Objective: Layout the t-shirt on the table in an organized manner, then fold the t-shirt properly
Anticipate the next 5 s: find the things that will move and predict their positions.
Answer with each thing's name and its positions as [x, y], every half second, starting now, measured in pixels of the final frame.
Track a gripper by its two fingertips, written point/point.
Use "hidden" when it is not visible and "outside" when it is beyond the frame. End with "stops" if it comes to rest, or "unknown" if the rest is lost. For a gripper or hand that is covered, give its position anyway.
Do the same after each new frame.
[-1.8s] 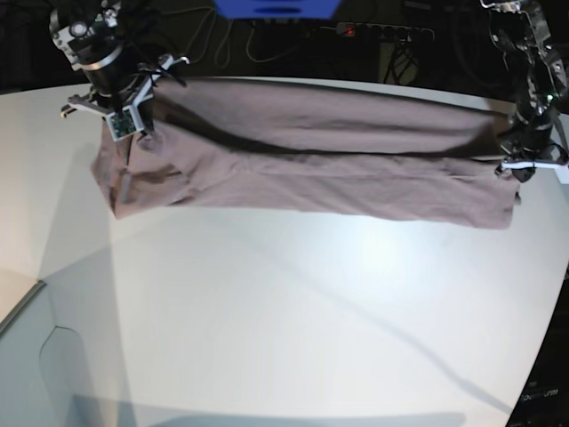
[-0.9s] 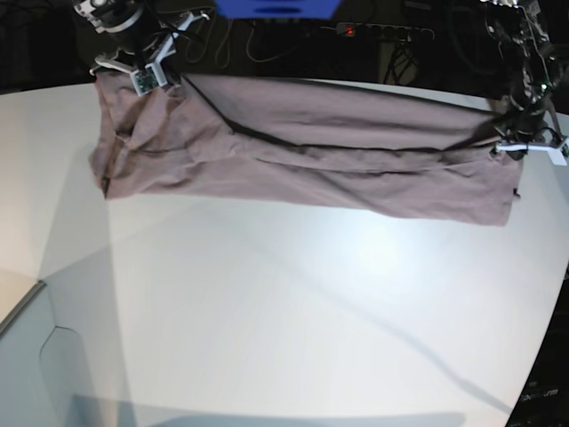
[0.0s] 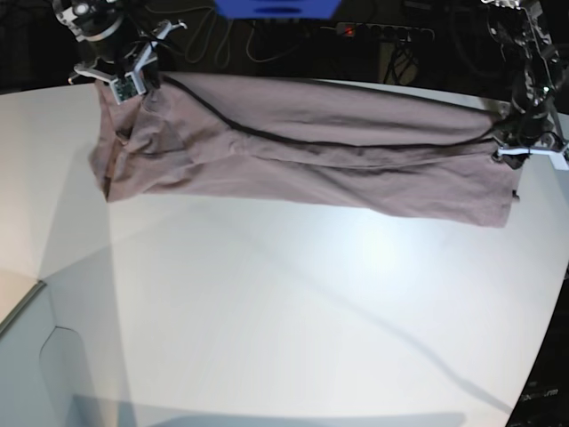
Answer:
mauve t-shirt: [298, 145] [298, 145] [298, 145] [298, 145] [298, 147] [299, 149] [300, 151] [299, 153] [284, 154] [265, 155] [252, 155]
robot's left gripper: [522, 155]/[514, 164] [523, 151]/[510, 165] [524, 151]/[510, 165] [524, 152]/[510, 166] [524, 156]/[510, 171] [533, 147]/[509, 172] [534, 144]/[511, 170] [520, 158]/[519, 159] [514, 203]/[513, 204] [338, 198]/[336, 198] [277, 162]/[275, 161]
robot's right gripper: [155, 85]/[147, 89] [128, 144]/[94, 154] [135, 163]/[113, 168] [107, 160]/[106, 161] [107, 138]/[106, 138] [153, 136]/[151, 137] [154, 147]/[152, 147] stops

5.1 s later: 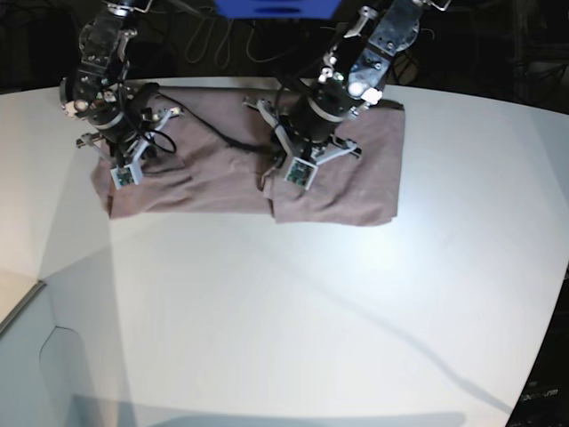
mauve t-shirt: [252, 155] [252, 154] [251, 153] [250, 153] [248, 156] [247, 157] [242, 157] [284, 157] [318, 158] [330, 158] [329, 159]
robot's left gripper: [278, 160]/[276, 160] [282, 141]/[280, 140] [282, 143]/[260, 134] [275, 153]/[241, 135] [407, 177]/[372, 172] [441, 161]/[411, 166] [440, 168]/[410, 174] [440, 168]/[410, 174] [440, 171]/[410, 177] [455, 164]/[440, 167] [407, 157]/[407, 157]
robot's right gripper: [152, 150]/[150, 151] [152, 150]/[150, 151] [147, 150]/[130, 155] [125, 155]/[96, 158] [135, 155]/[110, 157] [120, 156]/[118, 156] [117, 176]/[114, 177] [253, 170]/[250, 172] [352, 159]/[351, 162] [342, 195]/[340, 198] [371, 188]/[369, 191]

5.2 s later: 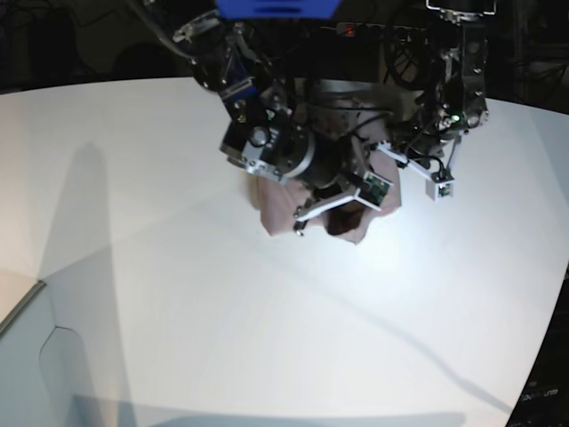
robot's left gripper: [398, 158]/[398, 158] [406, 156]/[406, 156] [396, 155]/[396, 155] [428, 151]/[428, 151] [455, 158]/[455, 158] [537, 180]/[537, 180] [537, 170]/[537, 171] [536, 162]/[536, 162] [509, 191]/[500, 195] [415, 203]/[404, 206] [413, 193]/[373, 202]
robot's right gripper: [373, 185]/[371, 188] [397, 171]/[395, 175] [403, 172]/[402, 176] [399, 169]/[398, 172] [409, 172]/[395, 206] [319, 131]/[305, 145] [333, 114]/[323, 128] [378, 82]/[372, 98] [387, 131]/[378, 149] [281, 171]/[268, 185] [272, 171]/[258, 184]

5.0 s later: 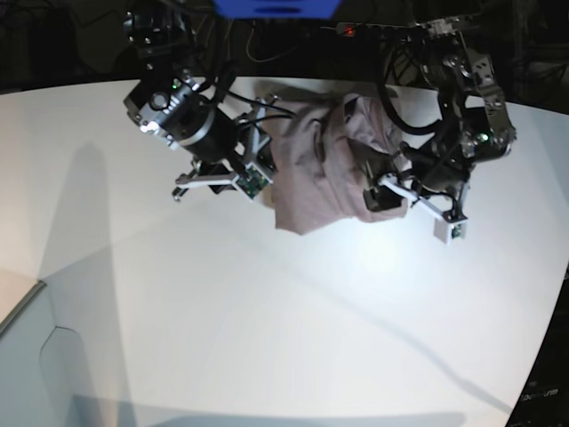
mauve t-shirt: [335, 160] [335, 161] [334, 162] [348, 167] [348, 167] [348, 167] [350, 167] [353, 167] [355, 166] stops
robot's left gripper: [413, 193]/[373, 202] [402, 199]/[379, 205] [407, 208]/[404, 208] [431, 196]/[407, 202] [434, 118]/[402, 131] [412, 112]/[387, 120] [404, 113]/[378, 120] [400, 121]/[399, 121] [431, 122]/[430, 122] [419, 117]/[417, 118] [433, 103]/[406, 118]
robot's right gripper: [272, 171]/[258, 184] [266, 166]/[253, 179] [264, 162]/[251, 175] [266, 163]/[253, 176] [267, 162]/[254, 175] [267, 162]/[254, 175] [266, 161]/[253, 174] [265, 162]/[252, 175] [267, 163]/[255, 175] [268, 167]/[255, 180] [311, 211]/[309, 214]

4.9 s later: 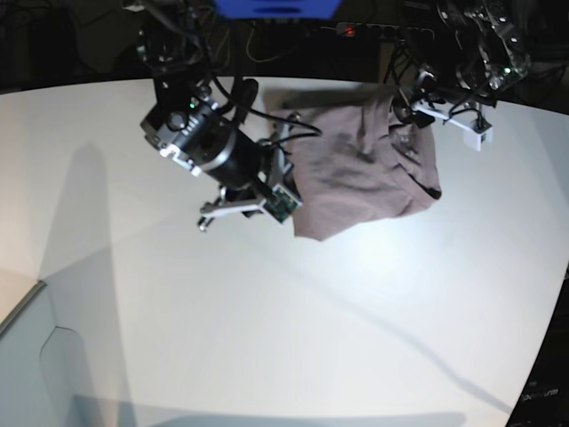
mauve t-shirt: [355, 162] [354, 162] [351, 162] [347, 163] [342, 163] [338, 163] [320, 166] [282, 182] [245, 193] [237, 199] [236, 200]
robot's left gripper: [430, 101]/[403, 116] [447, 134]/[424, 152] [416, 136]/[398, 156] [421, 126]/[398, 143] [433, 161]/[409, 178] [416, 157]/[393, 173] [381, 169]/[377, 171] [319, 235]/[314, 233] [234, 249]/[231, 243] [245, 258]/[235, 243] [222, 313]/[200, 288]
robot's right gripper: [294, 197]/[286, 205] [337, 215]/[336, 216] [311, 215]/[310, 216] [291, 233]/[290, 234] [284, 206]/[283, 207] [237, 207]/[236, 208] [188, 239]/[187, 240] [99, 228]/[98, 228] [53, 197]/[52, 197] [53, 190]/[52, 191] [59, 188]/[58, 189]

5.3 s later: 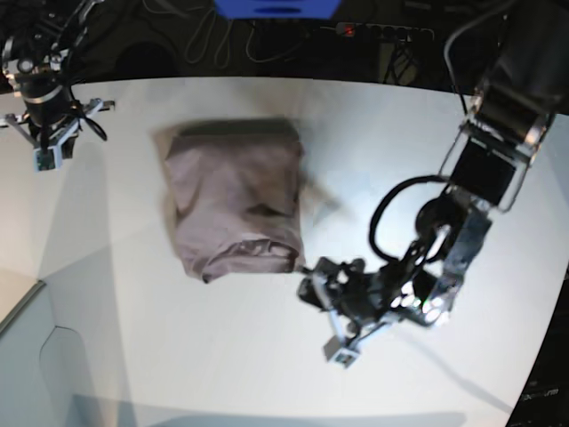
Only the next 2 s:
robot's left gripper: [323, 310]/[298, 297] [453, 161]/[453, 160] [456, 30]/[456, 30] outside [382, 15]/[382, 15]
robot's right gripper: [67, 157]/[65, 157] [82, 74]/[80, 75] [134, 4]/[133, 4] [170, 1]/[169, 1] [155, 8]/[154, 8]

